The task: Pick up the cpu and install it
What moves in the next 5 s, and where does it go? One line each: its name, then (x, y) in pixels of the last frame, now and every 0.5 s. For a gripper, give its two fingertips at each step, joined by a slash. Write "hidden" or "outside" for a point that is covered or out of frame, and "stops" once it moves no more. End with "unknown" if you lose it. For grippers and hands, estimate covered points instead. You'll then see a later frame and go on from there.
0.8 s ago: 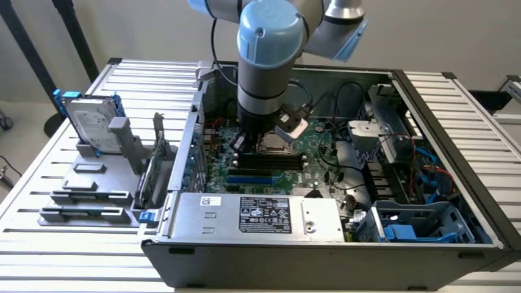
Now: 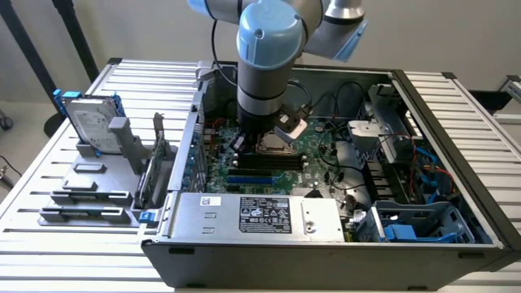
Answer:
gripper: (253, 153)/(253, 152) (253, 152)/(253, 152) (253, 153)/(253, 153) (253, 155)/(253, 155) (253, 155)/(253, 154) (253, 153)/(253, 153) (252, 153)/(253, 153) (252, 148)/(252, 148) (252, 141)/(252, 141) (251, 135)/(251, 135) (251, 132)/(251, 132)

